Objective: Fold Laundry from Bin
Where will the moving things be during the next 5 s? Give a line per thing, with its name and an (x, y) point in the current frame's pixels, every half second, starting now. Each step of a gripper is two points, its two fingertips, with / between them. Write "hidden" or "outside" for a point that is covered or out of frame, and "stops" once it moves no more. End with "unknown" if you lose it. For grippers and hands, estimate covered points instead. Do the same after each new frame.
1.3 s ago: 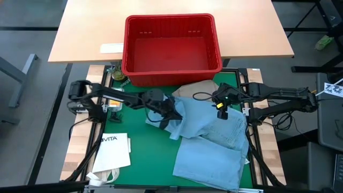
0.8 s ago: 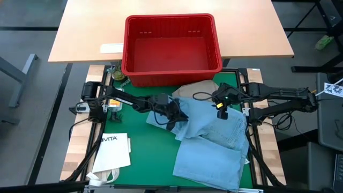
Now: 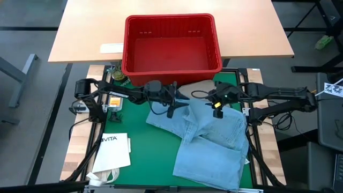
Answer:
left gripper: (189, 105)/(190, 99) (187, 104)/(187, 99) (184, 103)/(184, 100) (182, 102)/(182, 100) (180, 101)/(180, 99) (177, 100)/(177, 99) (172, 101)/(173, 98) (167, 101)/(169, 98) (164, 101)/(166, 98) (161, 101)/(164, 99) (160, 101)/(162, 99)
right gripper: (206, 105)/(205, 98) (200, 109)/(199, 103) (194, 114)/(192, 108) (189, 118)/(185, 113) (192, 117)/(189, 114) (193, 116)/(191, 114) (192, 115)/(190, 113) (190, 114)/(189, 112) (192, 112)/(191, 110) (193, 111)/(192, 109) (196, 110)/(194, 107)

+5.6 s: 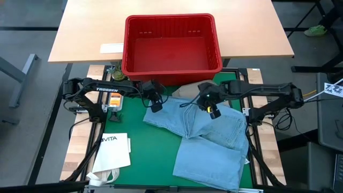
left gripper: (160, 101)/(162, 99) (160, 101)/(162, 99) (160, 101)/(162, 99) (160, 101)/(162, 98) (159, 100)/(162, 96) (159, 99)/(162, 93) (161, 102)/(165, 95) (160, 111)/(164, 103) (154, 120)/(158, 112) (147, 122)/(151, 114) (146, 121)/(150, 113)
right gripper: (201, 109)/(198, 104) (187, 105)/(185, 99) (182, 112)/(181, 108) (192, 118)/(190, 115) (193, 122)/(191, 119) (193, 124)/(192, 121) (193, 124)/(192, 121) (191, 125)/(189, 122) (187, 132)/(186, 129) (189, 136)/(187, 134) (190, 137)/(189, 135)

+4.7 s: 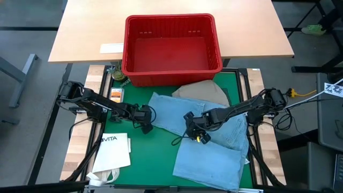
left gripper: (145, 122)/(149, 114) (147, 120)/(150, 113) (148, 118)/(151, 111) (151, 115)/(153, 110) (150, 112)/(152, 108) (148, 108)/(150, 105) (149, 108)/(150, 105) (150, 108)/(151, 106) (150, 108)/(151, 106) (145, 105)/(146, 103) (140, 102)/(141, 100)
right gripper: (190, 137)/(189, 135) (190, 137)/(189, 135) (190, 137)/(189, 135) (190, 137)/(189, 135) (190, 137)/(189, 135) (190, 137)/(189, 135) (190, 137)/(188, 135) (189, 136)/(188, 134) (189, 135)/(188, 133) (190, 131)/(189, 129) (191, 127)/(189, 125)

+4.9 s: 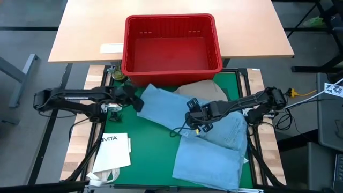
light blue jeans: (202, 135) (196, 134) (191, 133) (191, 133) (192, 133) (193, 134) (194, 134) (198, 137) (201, 141) stops
left gripper: (141, 102)/(142, 101) (135, 101)/(135, 99) (128, 99)/(128, 97) (134, 98)/(134, 96) (139, 99)/(139, 98) (144, 101)/(144, 99) (152, 102)/(152, 100) (173, 110)/(173, 109) (203, 124)/(203, 122) (219, 131)/(219, 130) (219, 126)/(219, 124)
right gripper: (191, 128)/(189, 125) (190, 125)/(189, 123) (190, 122)/(188, 120) (184, 121)/(182, 119) (179, 120)/(177, 117) (183, 116)/(182, 112) (192, 109)/(190, 105) (207, 103)/(205, 99) (218, 103)/(216, 98) (221, 104)/(219, 100) (221, 104)/(219, 100)

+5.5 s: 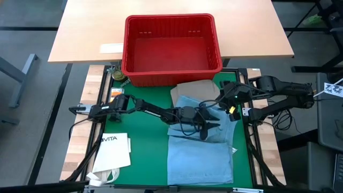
left gripper: (220, 125)/(220, 119) (206, 113)/(208, 107) (198, 111)/(200, 105) (195, 111)/(197, 107) (193, 111)/(195, 108) (192, 111)/(193, 108) (190, 109)/(192, 106) (190, 107)/(192, 104) (190, 105)/(191, 102) (189, 102)/(191, 99) (187, 106)/(189, 102)
right gripper: (220, 110)/(217, 104) (218, 114)/(216, 108) (218, 118)/(216, 113) (219, 118)/(218, 115) (222, 117)/(220, 114) (223, 116)/(222, 114) (223, 116)/(221, 114) (222, 117)/(220, 115) (220, 119)/(219, 116) (219, 117)/(218, 114) (220, 116)/(219, 113)

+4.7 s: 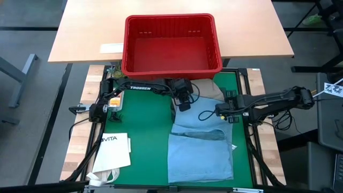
left gripper: (188, 101)/(190, 97) (186, 110)/(188, 105) (185, 117)/(187, 111) (184, 124)/(187, 118) (181, 133)/(184, 127) (176, 135)/(180, 129) (173, 137)/(177, 131) (173, 142)/(177, 136) (174, 143)/(178, 137) (177, 141)/(181, 136) (180, 140)/(183, 134)
right gripper: (218, 114)/(217, 111) (221, 118)/(220, 114) (222, 121)/(220, 115) (218, 128)/(216, 123) (216, 140)/(213, 135) (217, 142)/(214, 137) (218, 143)/(214, 137) stops

